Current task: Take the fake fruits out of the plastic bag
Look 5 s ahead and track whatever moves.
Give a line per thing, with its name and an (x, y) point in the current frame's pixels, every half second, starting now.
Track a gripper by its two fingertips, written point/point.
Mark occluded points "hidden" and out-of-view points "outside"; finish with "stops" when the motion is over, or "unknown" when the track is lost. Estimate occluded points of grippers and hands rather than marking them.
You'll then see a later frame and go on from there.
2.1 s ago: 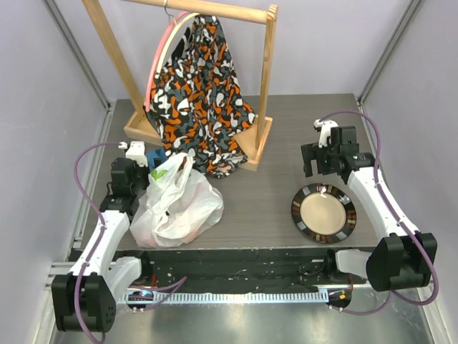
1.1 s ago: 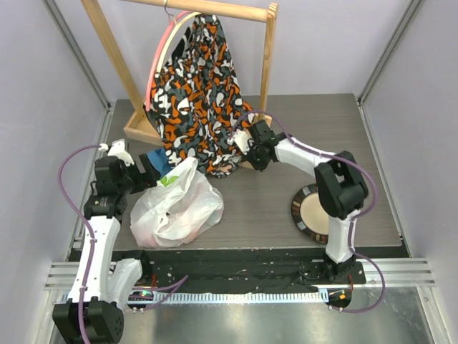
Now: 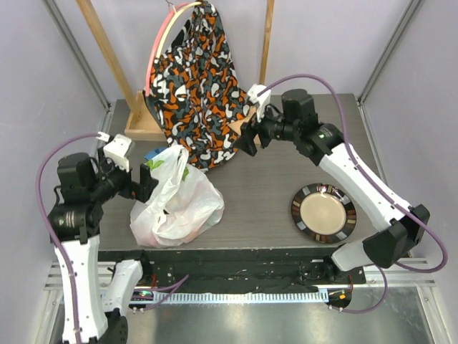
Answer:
white plastic bag: (175, 203) (174, 202) (172, 202) (171, 204) (171, 201) (174, 195) (251, 150) (293, 146) (293, 147) (298, 138) (302, 130)
round red fruit: hidden hidden hidden hidden hidden (155, 231) (228, 193) (279, 181) (279, 181) (278, 171) (277, 161)
robot's left gripper: (131, 167)/(158, 179) (164, 143)/(180, 155) (130, 157)/(131, 157) (131, 168)/(132, 168) (129, 159)/(130, 159) (142, 152)/(142, 152) (189, 100)/(190, 101) (251, 118)/(265, 128) (272, 111)/(291, 118) (285, 116)/(285, 116) (289, 72)/(290, 73)
robot's right gripper: (234, 144)/(246, 127) (239, 167)/(250, 151) (202, 192)/(204, 171) (174, 243)/(170, 223) (165, 243)/(162, 226) (176, 181)/(176, 181) (283, 98)/(283, 98) (316, 107)/(316, 107) (317, 120)/(317, 120) (321, 124)/(321, 124) (351, 71)/(351, 71)

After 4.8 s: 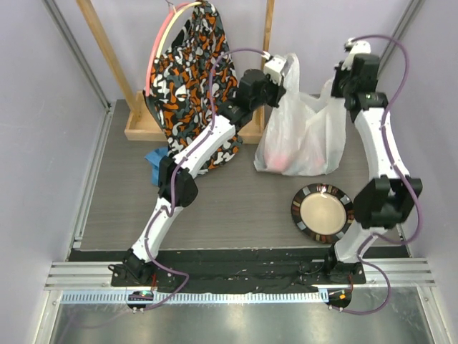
white plastic bag: (301, 128) (303, 136) (305, 139) stops
beige plate with dark patterned rim: (323, 213) (323, 213) (323, 213) (323, 213) (323, 213) (323, 213) (323, 213) (324, 213) (320, 211) (282, 205) (277, 208)
robot's left gripper: (286, 90)/(287, 90) (283, 99)/(284, 99) (254, 143)/(266, 155) (219, 138)/(236, 146) (176, 127)/(198, 127) (161, 136)/(183, 135) (244, 179)/(260, 177) (288, 217)/(298, 216) (291, 213)/(291, 213) (251, 212)/(255, 210) (253, 155)/(269, 166)
robot's right gripper: (336, 85)/(336, 85) (350, 107)/(351, 107) (336, 145)/(359, 139) (317, 203)/(324, 186) (283, 203)/(290, 192) (277, 209)/(285, 200) (293, 136)/(308, 131) (325, 123)/(343, 118) (327, 133)/(345, 128) (322, 139)/(339, 133) (345, 123)/(364, 121)

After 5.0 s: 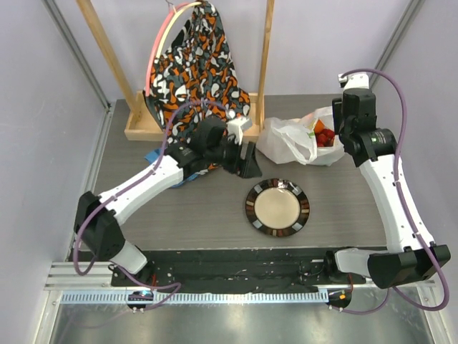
white plastic bag: (308, 137) (308, 137) (309, 137) (311, 137) (307, 140) (298, 144) (295, 146) (297, 147) (298, 148) (297, 146) (295, 141)
bunch of red lychees: (324, 140) (324, 140) hidden hidden hidden (312, 156) (314, 157) (314, 156) (314, 154) (308, 148) (296, 133)
fake orange: (318, 128) (318, 128) (316, 127) (314, 125) (313, 130) (312, 141) hidden hidden hidden hidden hidden
robot's left gripper: (247, 168)/(262, 175) (296, 143)/(310, 161) (314, 155)/(320, 162) (294, 141)/(295, 142) (280, 124)/(280, 124) (264, 100)/(265, 100) (258, 124)/(259, 124) (251, 129)/(252, 129) (254, 145)/(254, 145) (253, 147)/(254, 147) (254, 143)/(255, 143)
robot's right gripper: (345, 122)/(364, 120) (344, 127)/(360, 126) (344, 127)/(360, 128) (332, 132)/(348, 133) (320, 121)/(332, 121) (308, 185)/(313, 184) (305, 150)/(313, 149) (315, 171)/(322, 169) (314, 159)/(325, 156) (318, 157)/(326, 153) (303, 138)/(312, 133)

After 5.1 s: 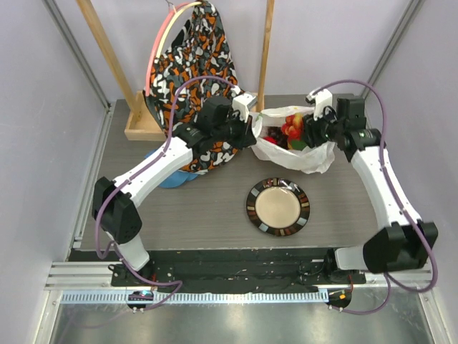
white plastic bag: (294, 140) (299, 150) (303, 154) (299, 154) (296, 157) (299, 158) (298, 158) (301, 154) (306, 148) stops
bunch of red lychees: (294, 130) (302, 153) (308, 159) (304, 163) (299, 170) (301, 169) (300, 169) (297, 159) (286, 151) (272, 190) (277, 193)
fake orange: hidden hidden hidden (321, 155) (319, 158) (319, 163) (316, 163) (315, 161) (313, 159) hidden hidden
bunch of dark purple grapes: (278, 137) (283, 142) (285, 147) (284, 148) (284, 149) (285, 151) (285, 151) (283, 145) (282, 138) (287, 136) hidden
round red fruit: (270, 143) (276, 145) hidden (276, 149) (274, 150) (275, 151) (276, 151) (276, 149) hidden hidden hidden
robot's left gripper: (256, 141)/(257, 142) (264, 144)/(265, 145) (250, 172)/(251, 173) (252, 165)/(253, 166) (250, 161)/(250, 162) (249, 164)/(249, 164) (249, 164)/(250, 164) (253, 160)/(254, 160) (250, 138)/(251, 139) (249, 134)/(250, 134) (246, 138)/(247, 138)
robot's right gripper: (303, 138)/(312, 133) (303, 162)/(311, 158) (318, 151)/(334, 141) (306, 162)/(317, 152) (301, 193)/(308, 182) (294, 166)/(302, 158) (293, 164)/(301, 157) (297, 139)/(304, 133) (284, 130)/(290, 120) (265, 173)/(269, 165) (272, 181)/(276, 174)

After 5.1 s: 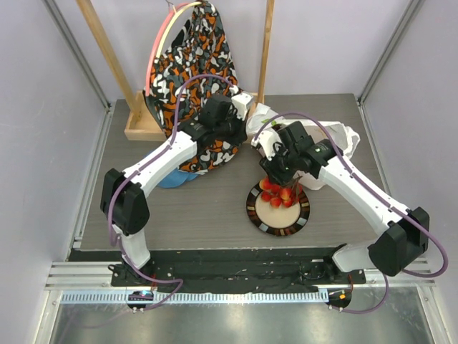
white plastic bag: (304, 145) (303, 148) (300, 152) (293, 159) (293, 160) (291, 155) (294, 152) (300, 150) (295, 154) (298, 151) (299, 147)
fake orange: hidden hidden hidden hidden (311, 161) hidden (311, 154) hidden hidden hidden (315, 148)
bunch of dark purple grapes: hidden hidden (283, 139) hidden (291, 159) (291, 157) (290, 152) (284, 142) (287, 152) (288, 153) (290, 149)
robot's left gripper: (246, 138)/(247, 138) (250, 142)/(251, 142) (249, 155)/(250, 155) (237, 178)/(237, 179) (238, 178)/(239, 179) (240, 177)/(241, 177) (247, 168)/(247, 169) (257, 154)/(257, 155) (253, 168)/(253, 168) (255, 169)/(256, 170) (257, 170)/(257, 171)
robot's right gripper: (271, 180)/(276, 173) (273, 189)/(281, 178) (285, 157)/(291, 150) (298, 194)/(300, 191) (305, 162)/(311, 156) (305, 170)/(318, 160) (308, 144)/(310, 142) (294, 157)/(296, 155) (302, 188)/(305, 186) (307, 164)/(323, 155) (307, 152)/(322, 143)

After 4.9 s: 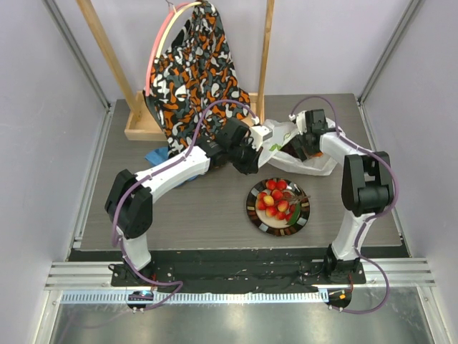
white plastic bag: (298, 148) (301, 146) (306, 147) (309, 140) (306, 144) (304, 145) (304, 145) (300, 148) (298, 149) (296, 150) (295, 147)
fake orange: (315, 148) hidden (302, 132) (269, 200) (264, 212) (262, 211) (266, 216) stops
yellow lemon: hidden (296, 138) hidden (302, 137) (303, 138) (304, 140) (304, 140) hidden hidden (306, 143) (303, 141)
bunch of dark purple grapes: (290, 149) (291, 148) (290, 144) (286, 139) (286, 141) (288, 143) (288, 143) (288, 145) (289, 148) (290, 150) (286, 147)
robot's left gripper: (257, 170)/(257, 171) (257, 169)/(258, 170) (263, 160)/(264, 160) (256, 153)/(257, 153) (249, 147)/(250, 147) (248, 148)/(249, 149) (249, 149)/(249, 149) (250, 153)/(251, 153) (245, 163)/(246, 163) (245, 168)/(246, 168) (245, 167)/(246, 167)
robot's right gripper: (305, 156)/(324, 145) (309, 148)/(320, 142) (297, 146)/(307, 137) (276, 214)/(275, 199) (273, 220)/(272, 206) (266, 220)/(268, 197) (255, 195)/(261, 170) (294, 143)/(307, 134) (306, 181)/(316, 176) (299, 149)/(320, 142) (294, 137)/(314, 133)

